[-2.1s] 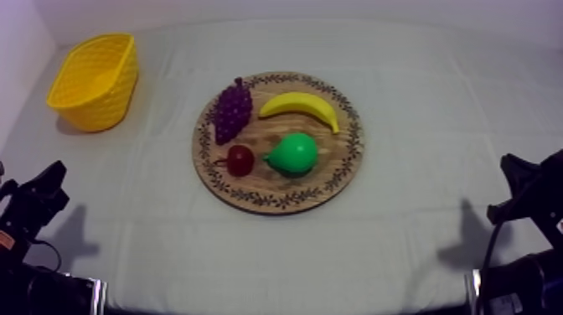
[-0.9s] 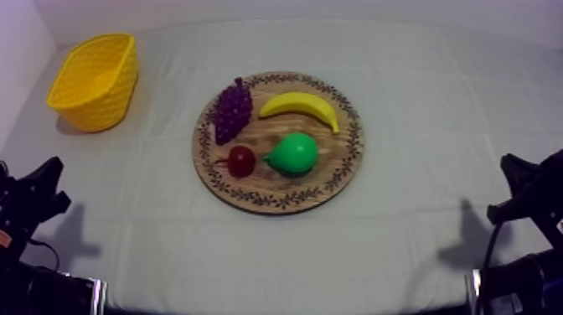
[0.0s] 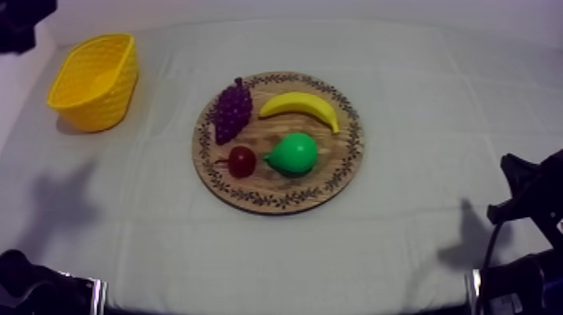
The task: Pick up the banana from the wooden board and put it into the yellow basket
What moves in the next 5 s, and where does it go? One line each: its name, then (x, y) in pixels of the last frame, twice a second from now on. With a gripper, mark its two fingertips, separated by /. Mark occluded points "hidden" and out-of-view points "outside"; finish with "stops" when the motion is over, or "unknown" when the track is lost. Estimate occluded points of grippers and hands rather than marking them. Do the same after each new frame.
yellow banana: (301, 106) (301, 106) (301, 106) (301, 106) (301, 106) (301, 106) (301, 106) (301, 106) (301, 108) (303, 107) (277, 54)
robot's left gripper: (54, 5)/(54, 5) outside outside (274, 29)/(275, 30) (275, 39)/(289, 71) (277, 37)/(298, 88) (282, 62)/(301, 107) (289, 79)/(307, 120) (293, 93)/(306, 121) (292, 100)/(300, 115) (263, 50)/(274, 63)

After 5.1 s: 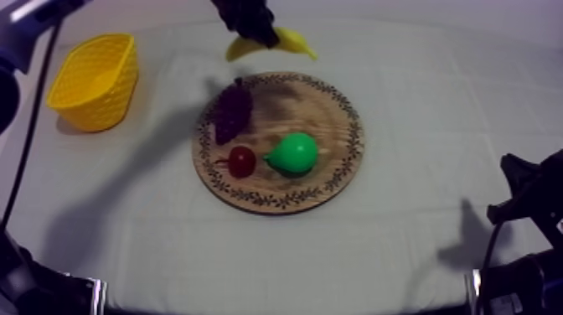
yellow banana: (270, 40) hidden hidden (60, 17) hidden hidden hidden hidden hidden hidden hidden
robot's left gripper: (252, 32)/(264, 44) outside outside (41, 13)/(54, 13) (67, 52)/(81, 53) (66, 47)/(95, 50) (52, 28)/(72, 28) (39, 49)/(46, 49) (32, 79)/(32, 79) (39, 134)/(40, 134) (59, 174)/(59, 174)

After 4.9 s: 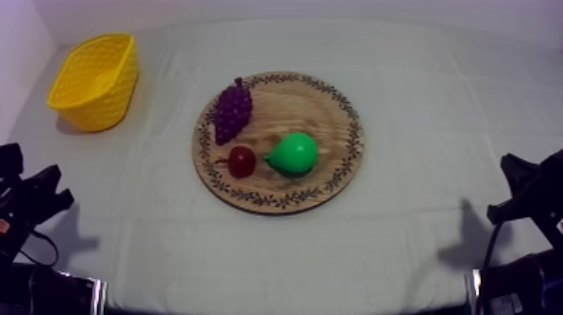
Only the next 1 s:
robot's left gripper: (57, 172)/(58, 171) (53, 171)/(53, 171) (46, 167)/(46, 167)

